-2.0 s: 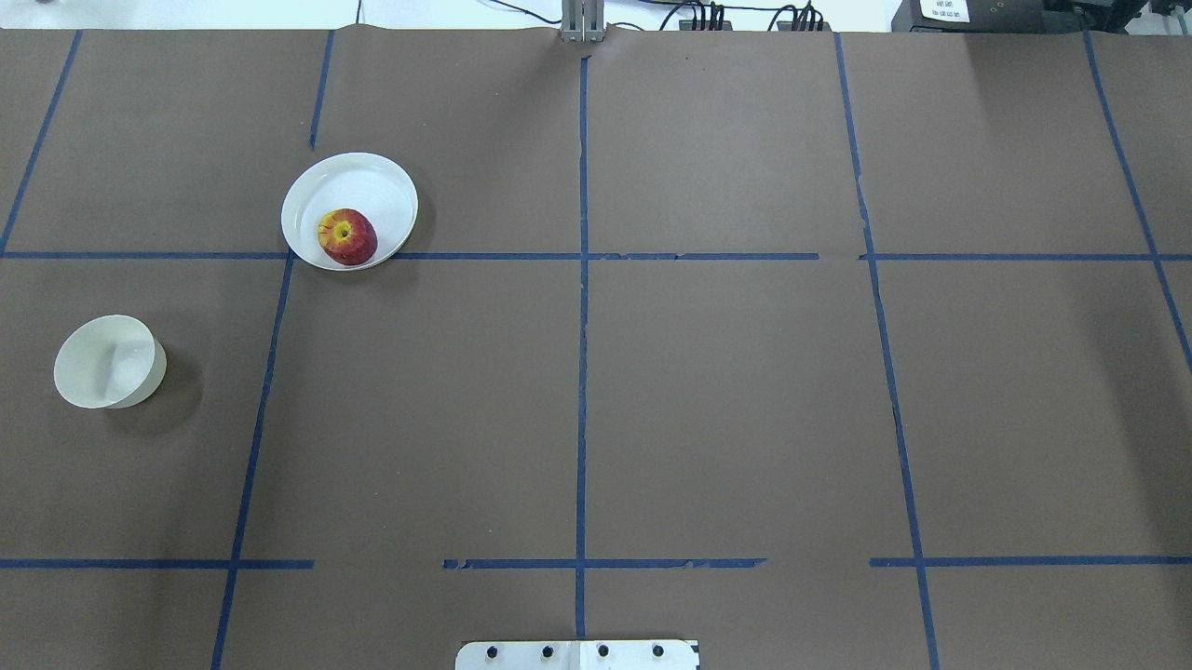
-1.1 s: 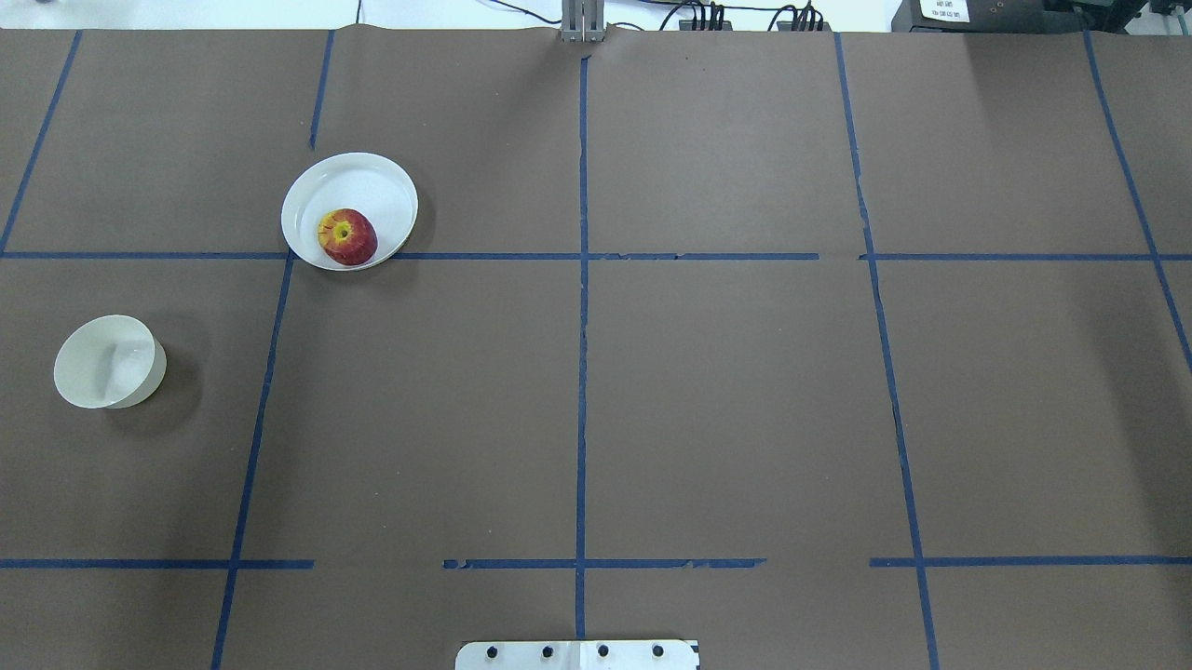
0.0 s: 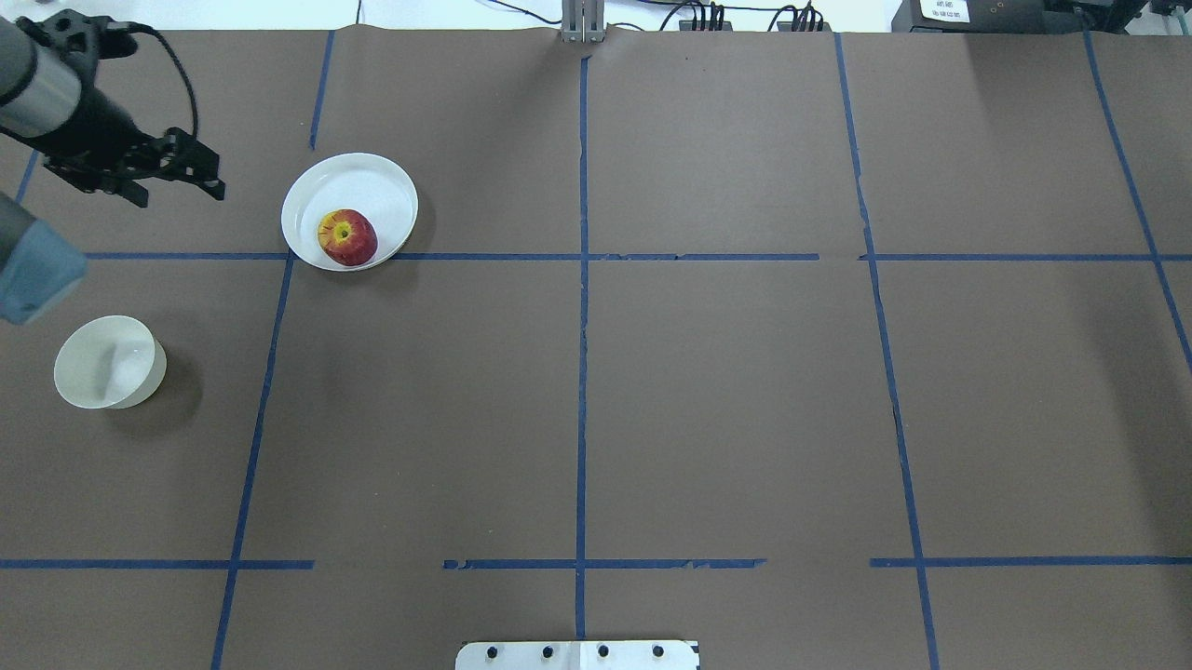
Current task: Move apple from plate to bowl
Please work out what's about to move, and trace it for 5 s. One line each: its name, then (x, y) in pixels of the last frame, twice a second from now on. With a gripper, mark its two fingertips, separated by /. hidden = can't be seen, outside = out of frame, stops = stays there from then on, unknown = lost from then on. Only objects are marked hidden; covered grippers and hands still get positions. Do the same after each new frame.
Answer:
red apple: (346, 236) (346, 236) (346, 236) (346, 236) (346, 236) (350, 238) (303, 215) (217, 236) (123, 273) (33, 310) (60, 336)
robot's left gripper: (145, 199)/(217, 193) (282, 229)/(349, 220) (305, 233)/(370, 221) (313, 238)/(377, 226) (319, 241)/(381, 229) (329, 243)/(379, 235) (296, 218)/(347, 209) (151, 220)/(210, 222) outside/(44, 296) (14, 307)/(70, 312) (62, 344)/(115, 348)

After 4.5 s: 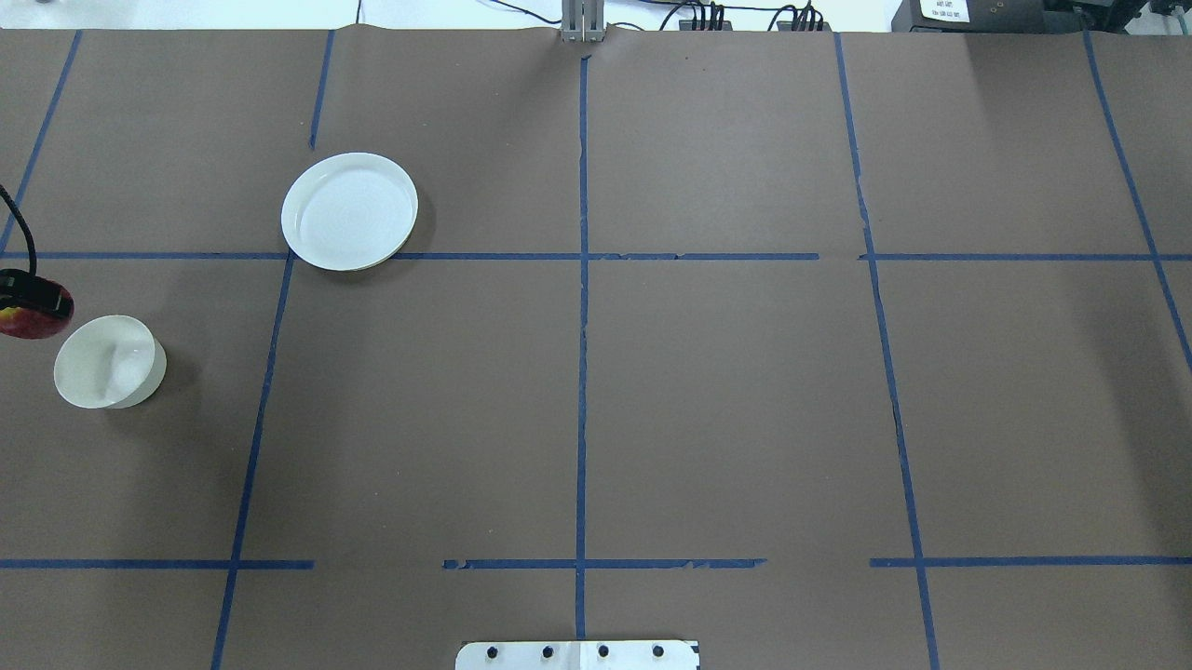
red apple: (32, 309) (59, 335) (87, 362) (97, 370) (106, 375) stops
robot's left gripper: (12, 306)/(67, 311) (62, 343)/(114, 347) (73, 359)/(125, 363) (79, 364)/(130, 369) (77, 365)/(131, 370) (68, 359)/(133, 367) outside outside outside outside outside

